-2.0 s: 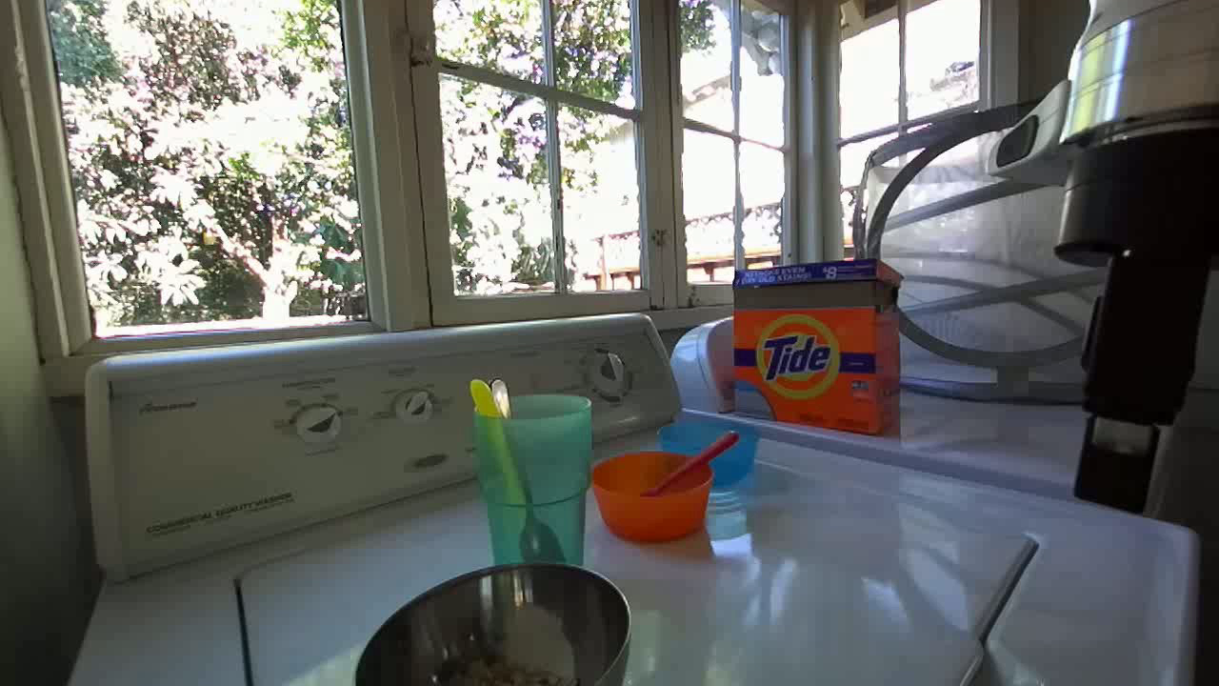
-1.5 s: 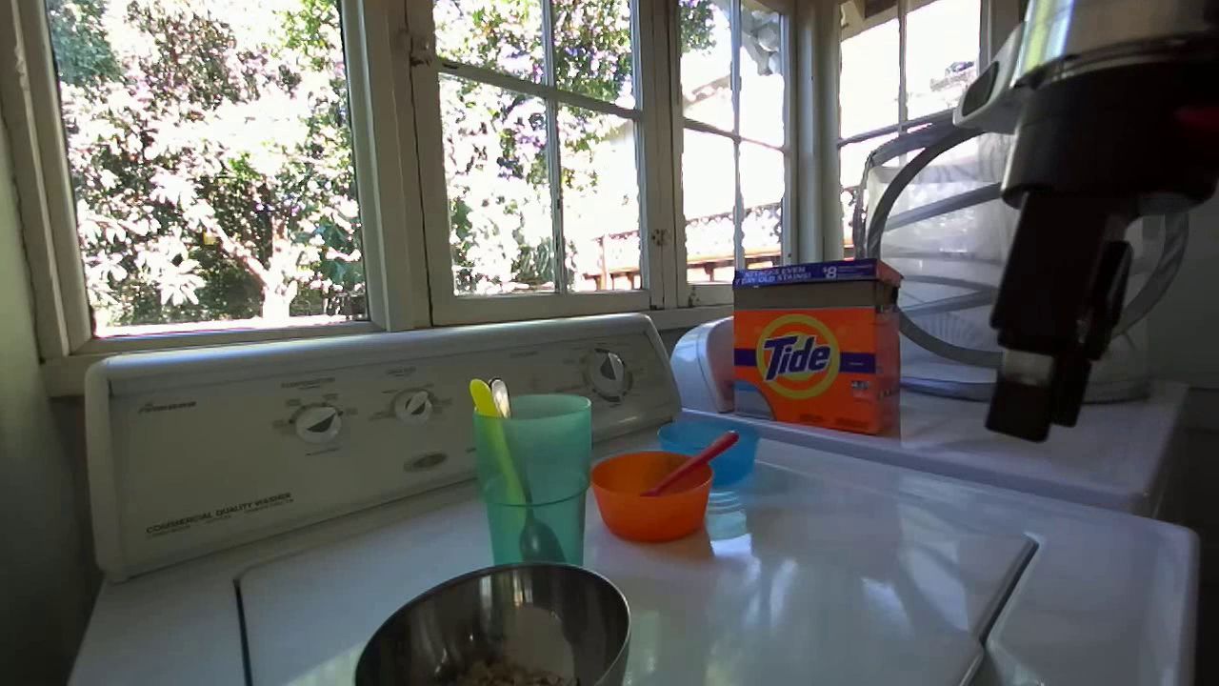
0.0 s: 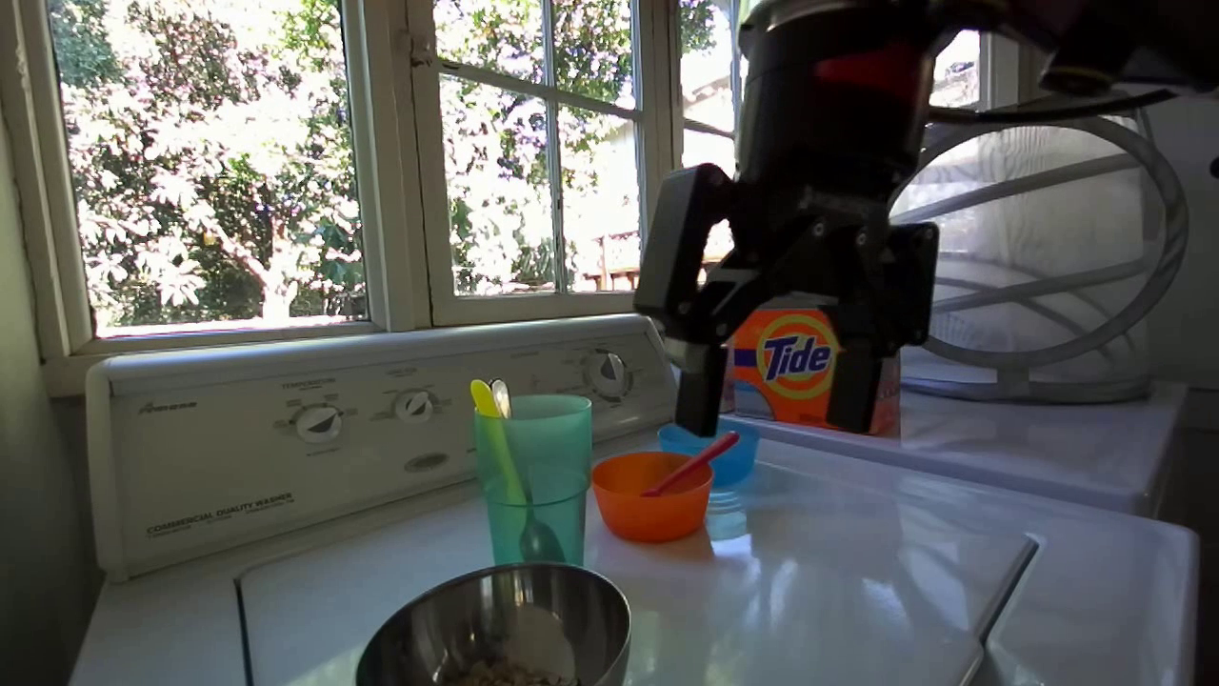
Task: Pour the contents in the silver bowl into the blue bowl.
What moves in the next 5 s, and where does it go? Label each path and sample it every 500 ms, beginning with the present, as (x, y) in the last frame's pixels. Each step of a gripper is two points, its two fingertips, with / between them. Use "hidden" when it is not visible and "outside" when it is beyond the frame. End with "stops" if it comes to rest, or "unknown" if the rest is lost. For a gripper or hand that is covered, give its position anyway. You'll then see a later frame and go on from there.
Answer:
silver bowl: (495, 659) (495, 659) (495, 659) (495, 659) (482, 661) (473, 677) (541, 680) (683, 624) (705, 604) (703, 529) (702, 455)
cereal pieces: (505, 676) (505, 676) (505, 676) (505, 676) (497, 676) hidden hidden (681, 658) (701, 633) hidden hidden
gripper: (839, 429)/(701, 435) (735, 512)/(576, 530) (699, 586)/(535, 624) (671, 633)/(560, 669) (625, 649)/(605, 656) (608, 656)/(602, 658) (653, 656)/(648, 658) (767, 586)/(763, 588) (782, 569)/(778, 570) (823, 499)/(819, 499) (787, 453)/(783, 452)

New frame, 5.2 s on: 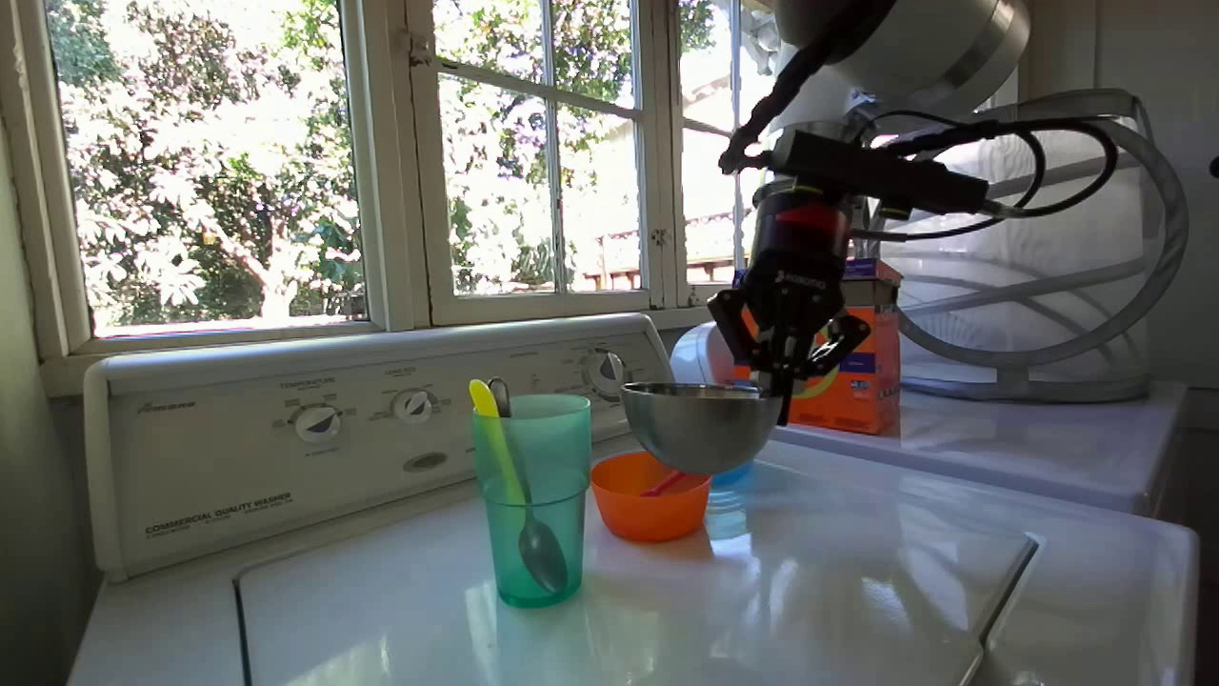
silver bowl: (701, 425) (722, 405) (740, 383) (721, 358) (718, 342) (716, 344) (721, 351) (730, 348) stops
cereal pieces: hidden hidden hidden hidden hidden (716, 362) (722, 366) (731, 364) (736, 361) (738, 367) (742, 378)
gripper: (776, 429)/(772, 428) (782, 414)/(778, 413) (813, 394)/(810, 393) (763, 365)/(761, 364) (777, 354)/(775, 353) (763, 349)/(761, 348) (778, 361)/(775, 360) (783, 356)/(781, 356) (781, 339)/(778, 340) stops

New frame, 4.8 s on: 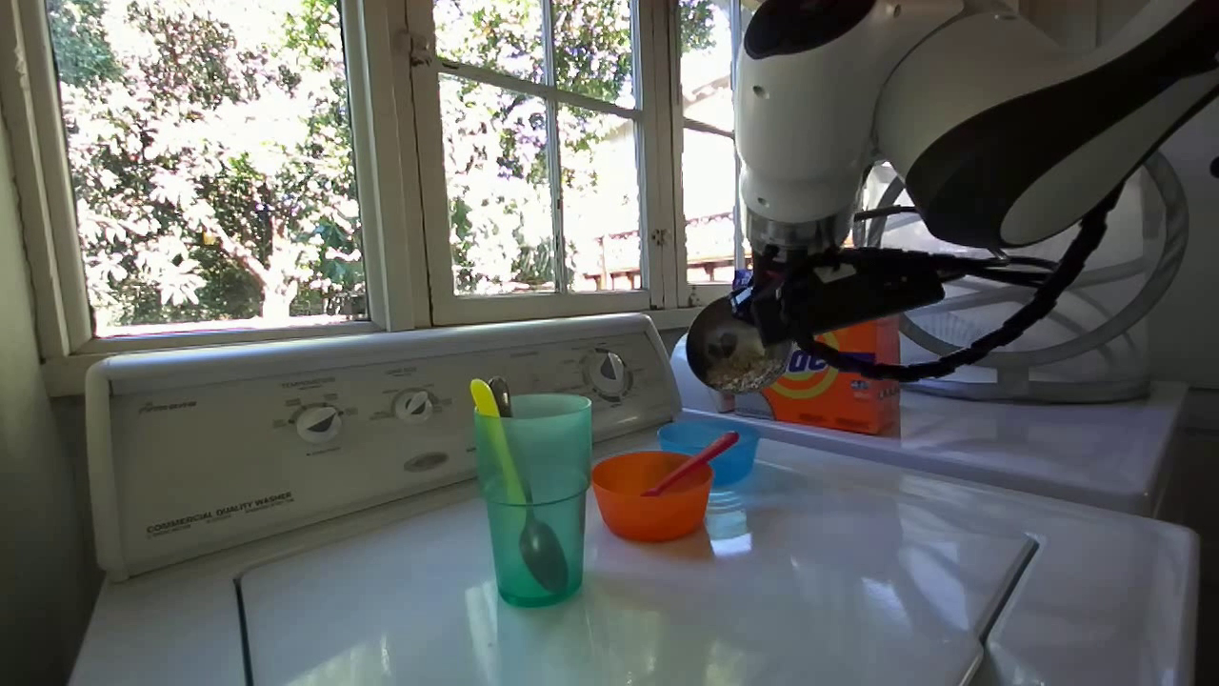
cereal pieces: (741, 372) (743, 388) (728, 389) (728, 390) (724, 387) (719, 385) (718, 385) (719, 383) (726, 463) hidden hidden
gripper: (787, 333)/(784, 334) (789, 344)/(786, 345) (775, 345)/(772, 346) (775, 344)/(772, 345) (774, 331)/(771, 332) (771, 322)/(768, 323) (772, 320)/(769, 321) (767, 310)/(765, 311) (760, 301)/(758, 303) (749, 309)/(747, 310) (738, 323)/(735, 325)

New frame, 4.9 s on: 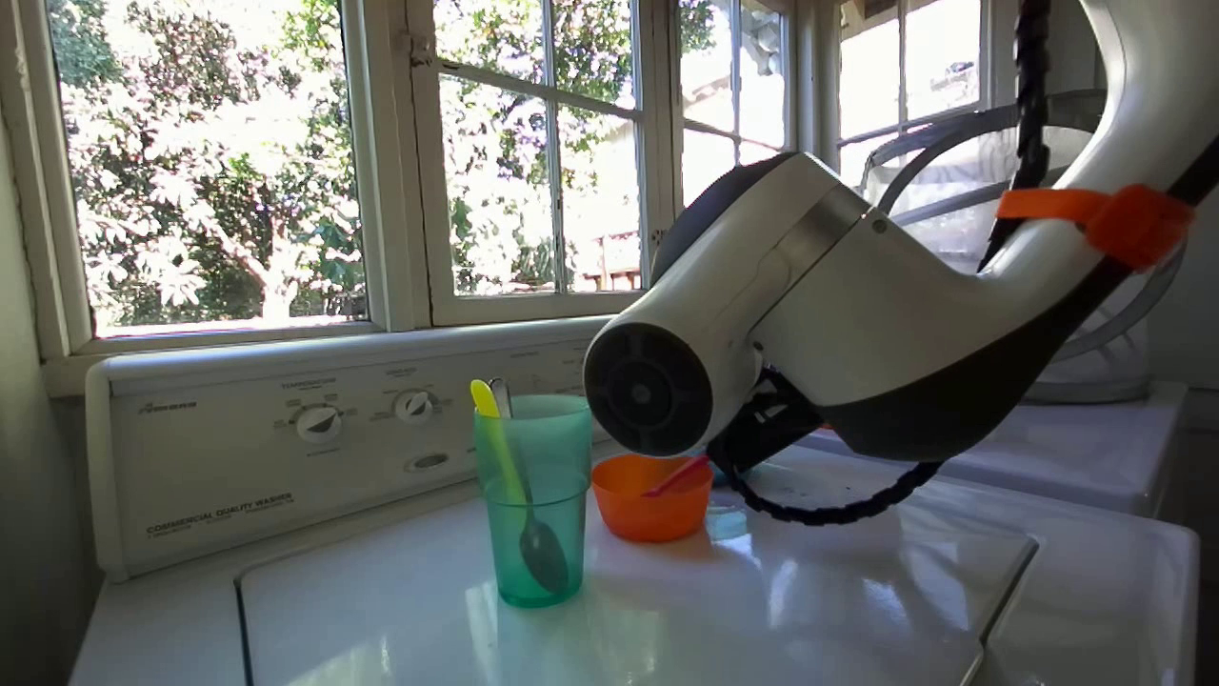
gripper: (739, 319)/(736, 321) (738, 341)/(736, 342) (738, 340)/(735, 341) (749, 327)/(747, 328) (762, 305)/(760, 307) (761, 304)/(758, 305) (737, 337)/(735, 338) (755, 368)/(752, 369) (756, 362)/(753, 362) (738, 368)/(735, 369) (762, 366)/(759, 367)

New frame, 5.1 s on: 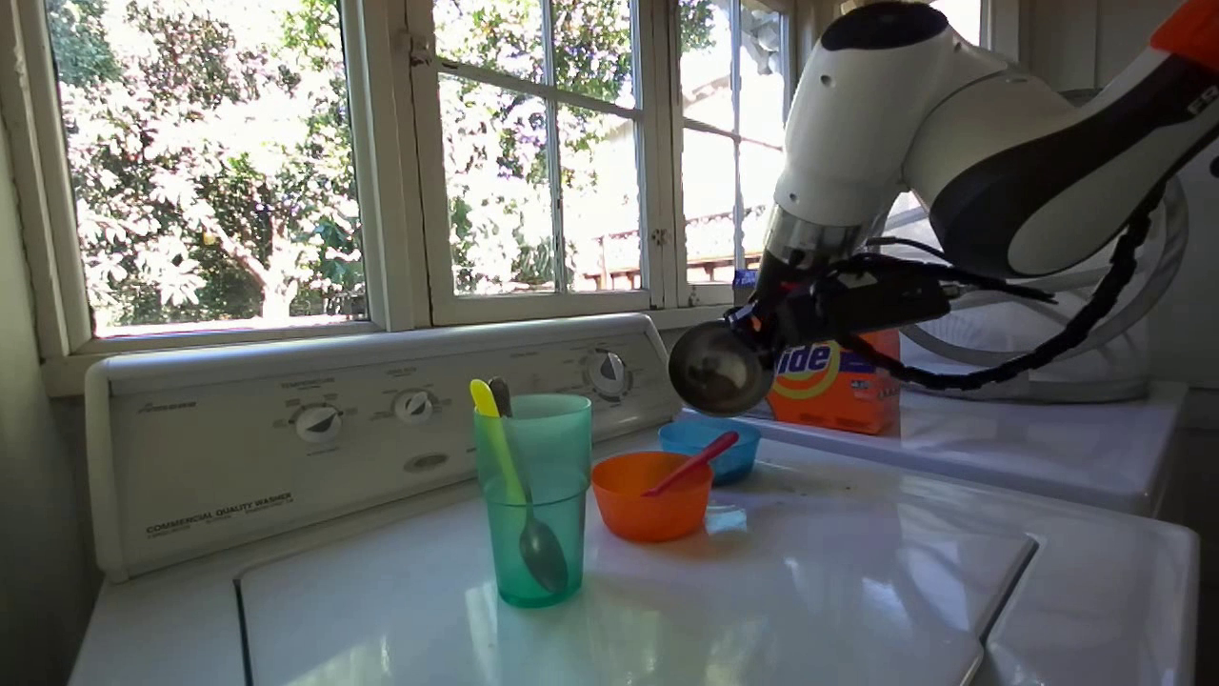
silver bowl: (720, 368) (746, 339) (750, 344) (752, 389) (762, 449) (756, 514) (689, 599) (641, 641) (659, 634) (709, 616) (704, 629)
gripper: (766, 363)/(763, 363) (792, 324)/(789, 325) (788, 334)/(786, 334) (746, 334)/(745, 335) (743, 391)/(743, 392) (741, 455)/(742, 457) (672, 535)/(672, 538) (629, 596)/(629, 599) (640, 579)/(641, 581) (682, 551)/(683, 554) (684, 582)/(685, 584)

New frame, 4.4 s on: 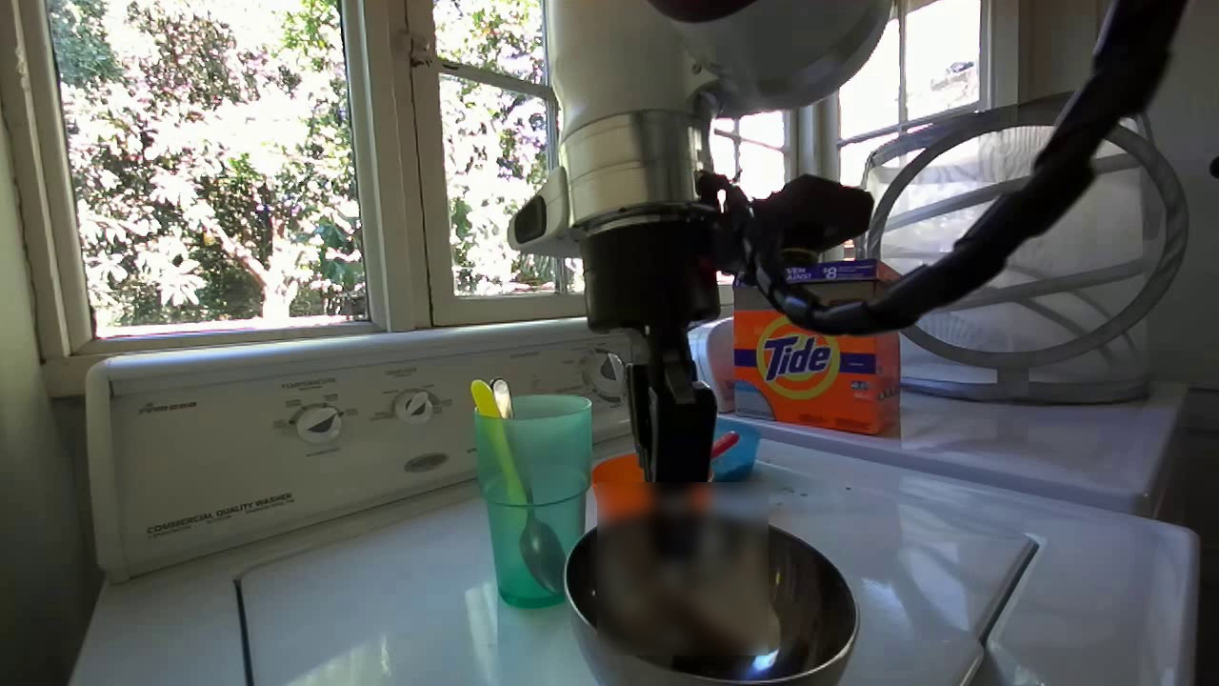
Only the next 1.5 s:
silver bowl: (710, 614) (705, 626) (699, 639) (696, 644)
gripper: (679, 551)/(680, 553) (685, 575)/(687, 578) (670, 586)/(674, 594) (655, 556)/(676, 604)

